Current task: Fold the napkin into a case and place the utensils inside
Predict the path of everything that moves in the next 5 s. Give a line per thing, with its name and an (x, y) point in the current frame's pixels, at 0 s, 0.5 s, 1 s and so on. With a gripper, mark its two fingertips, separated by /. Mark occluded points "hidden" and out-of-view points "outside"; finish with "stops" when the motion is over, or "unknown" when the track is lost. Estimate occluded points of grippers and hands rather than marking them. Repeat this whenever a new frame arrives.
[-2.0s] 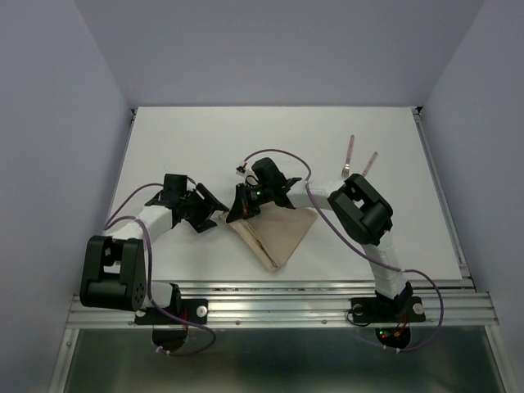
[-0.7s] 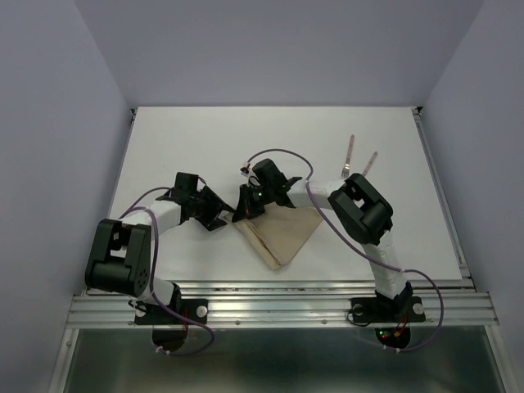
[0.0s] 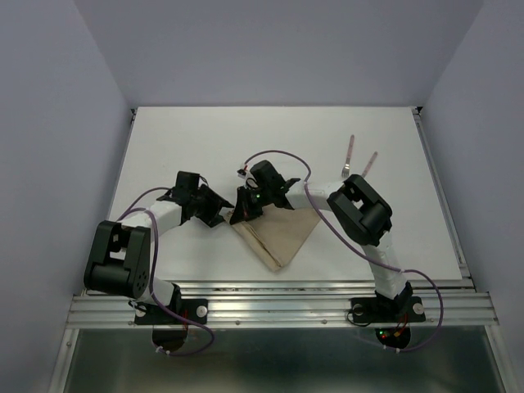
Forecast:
beige cloth napkin: (273, 224) (273, 225) (274, 225) (274, 225) (274, 225) (271, 227) (265, 230) (264, 230) (265, 232) (265, 237) (265, 237)
robot's left gripper: (226, 217)/(232, 206) (231, 215)/(231, 215) (230, 214)/(230, 214) (229, 213)/(229, 213) (229, 213)/(229, 213) (227, 214)/(227, 214) (219, 211)/(219, 211) (216, 207)/(216, 207) (221, 210)/(221, 210) (224, 218)/(224, 218) (224, 220)/(224, 220)
robot's right gripper: (230, 224)/(230, 224) (229, 224)/(234, 224) (234, 226)/(250, 220) (248, 249)/(264, 235) (256, 253)/(266, 244) (259, 250)/(259, 250) (243, 256)/(243, 256) (242, 253)/(242, 253) (245, 255)/(245, 255) (245, 255)/(255, 254) (235, 230)/(248, 225)

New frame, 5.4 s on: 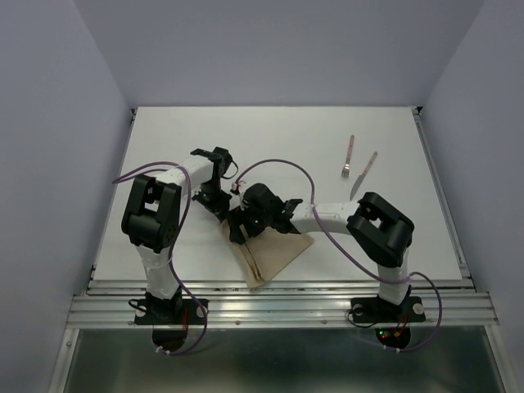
beige cloth napkin: (265, 237) (265, 237) (265, 237) (265, 236) (265, 232) (267, 230) (270, 228) (270, 228) (270, 228) (270, 230) (269, 235)
robot's left gripper: (223, 221)/(223, 221) (223, 222)/(223, 222) (223, 222)/(223, 222) (223, 222)/(223, 222) (223, 220)/(223, 220) (223, 216)/(237, 204) (222, 208)/(238, 193) (217, 221)/(234, 207) (223, 222)/(236, 211) (229, 218)/(229, 218) (225, 226)/(225, 226)
robot's right gripper: (230, 240)/(245, 229) (238, 259)/(255, 241) (241, 264)/(257, 246) (240, 253)/(246, 247) (245, 242)/(245, 242) (246, 239)/(246, 239) (249, 238)/(249, 238) (248, 239)/(248, 239) (248, 239)/(248, 239) (248, 241)/(248, 241) (235, 229)/(242, 226)

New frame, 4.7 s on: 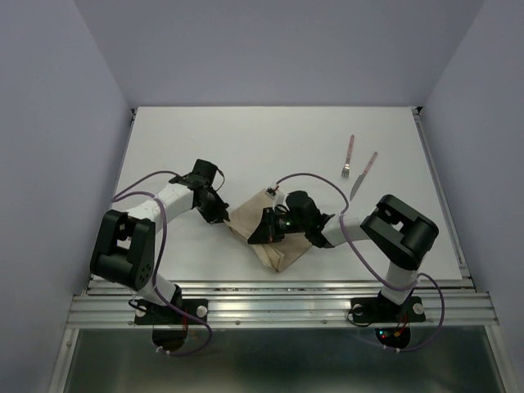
robot's left gripper: (228, 220)/(228, 220) (225, 227)/(225, 227) (224, 227)/(224, 227) (225, 226)/(225, 226) (225, 227)/(225, 227) (225, 226)/(225, 226) (225, 226)/(225, 226) (224, 226)/(224, 226) (224, 226)/(224, 226) (216, 232)/(233, 216) (214, 223)/(230, 207)
robot's right gripper: (247, 242)/(247, 242) (230, 230)/(239, 225) (233, 242)/(244, 235) (243, 256)/(254, 250) (230, 244)/(245, 235) (226, 243)/(242, 234) (227, 245)/(237, 239) (225, 242)/(234, 237) (230, 236)/(230, 236) stops

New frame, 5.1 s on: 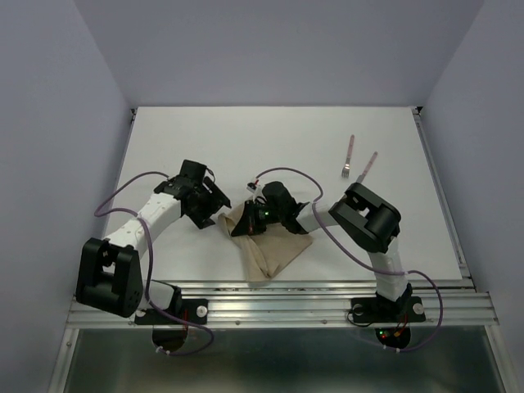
beige cloth napkin: (265, 236) (265, 236) (267, 236) (268, 235) (268, 235) (268, 234) (269, 232) (270, 229) (270, 226) stops
robot's left gripper: (214, 222)/(229, 207) (217, 224)/(217, 224) (222, 220)/(222, 220) (227, 219)/(227, 219) stops
robot's right gripper: (231, 235)/(231, 235) (231, 237)/(231, 237) (232, 236)/(232, 236) (231, 236)/(234, 237) (241, 231)/(254, 231) (238, 256)/(252, 247) (253, 250)/(260, 245) (266, 244)/(275, 239) (286, 236)/(295, 233) (285, 226)/(299, 223) (278, 246)/(292, 244)

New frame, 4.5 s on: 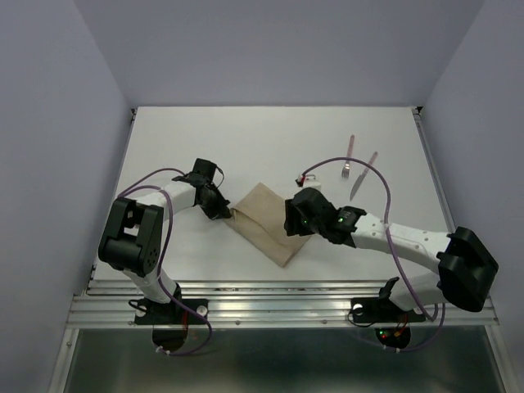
robot's left gripper: (229, 216)/(229, 216) (230, 216)/(230, 216) (230, 216)/(230, 216) (229, 215)/(229, 215) (226, 215)/(226, 215) (226, 213)/(226, 213) (228, 211)/(228, 211) (229, 211)/(229, 211) (230, 208)/(230, 208) (233, 205)/(233, 205) (239, 203)/(239, 203)
robot's right gripper: (285, 226)/(299, 223) (278, 246)/(292, 244) (274, 252)/(283, 252) (278, 249)/(278, 249) (279, 240)/(279, 240) (283, 235)/(283, 235) (284, 229)/(298, 226) (289, 200)/(304, 199) (298, 203)/(305, 203) (297, 218)/(307, 219) (277, 214)/(286, 214)

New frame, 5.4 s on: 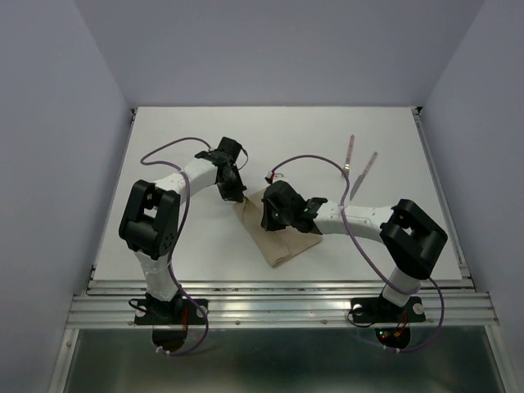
robot's left gripper: (241, 200)/(241, 200) (249, 200)/(249, 200) (253, 201)/(253, 201) (249, 194)/(249, 194) (248, 211)/(248, 211) (249, 212)/(249, 212) (248, 211)/(248, 211) (247, 211)/(247, 211) (246, 208)/(246, 208) (251, 222)/(251, 222) (253, 224)/(253, 224)
robot's right gripper: (262, 223)/(262, 223) (265, 223)/(265, 223) (265, 222)/(265, 222) (269, 224)/(269, 224) (269, 224)/(269, 224) (269, 219)/(271, 219) (278, 249)/(279, 249) (274, 259)/(275, 258) (274, 259)/(274, 259) (274, 258)/(275, 258) (278, 254)/(279, 254)

